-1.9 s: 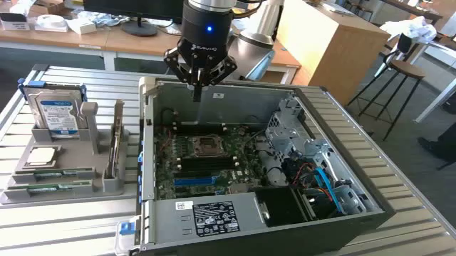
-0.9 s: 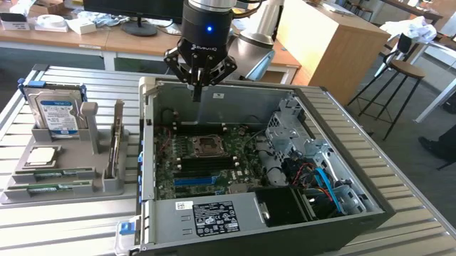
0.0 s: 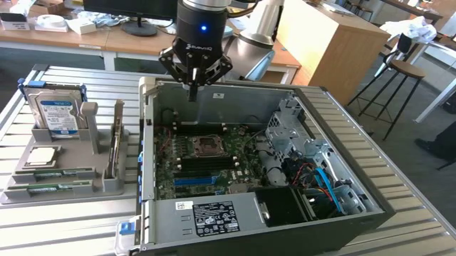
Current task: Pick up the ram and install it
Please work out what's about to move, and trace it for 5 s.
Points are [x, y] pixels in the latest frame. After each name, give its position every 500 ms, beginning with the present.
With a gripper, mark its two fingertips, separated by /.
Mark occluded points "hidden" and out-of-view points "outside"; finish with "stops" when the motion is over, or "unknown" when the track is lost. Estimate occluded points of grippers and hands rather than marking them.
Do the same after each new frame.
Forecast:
gripper: [191, 99]/[191, 99] [185, 99]/[185, 99] [178, 99]/[178, 99] [170, 99]/[170, 99] [161, 98]/[161, 98] [153, 98]/[153, 98] [143, 98]/[143, 98] [131, 98]/[131, 98] [121, 98]/[121, 98] [109, 98]/[109, 98] [98, 98]/[98, 98]

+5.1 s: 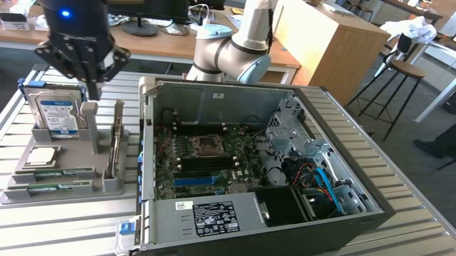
gripper: [95, 98]/[95, 98] [85, 98]/[85, 98] [76, 98]/[76, 98] [67, 98]/[67, 98] [58, 99]/[58, 99] [49, 99]/[49, 99] [42, 99]/[42, 99] [39, 99]/[39, 99] [39, 99]/[39, 99] [37, 102]/[37, 102] [36, 105]/[36, 105]

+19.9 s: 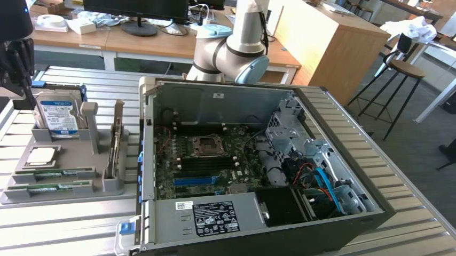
gripper: [28, 108]/[28, 108] [28, 108]/[28, 108] [28, 108]/[28, 108] [28, 108]/[28, 108] [29, 107]/[27, 110] [30, 104]/[26, 112] [30, 104]/[26, 112] [30, 106]/[27, 114] [31, 109]/[28, 117] [33, 112]/[29, 120] [34, 115]/[30, 123]

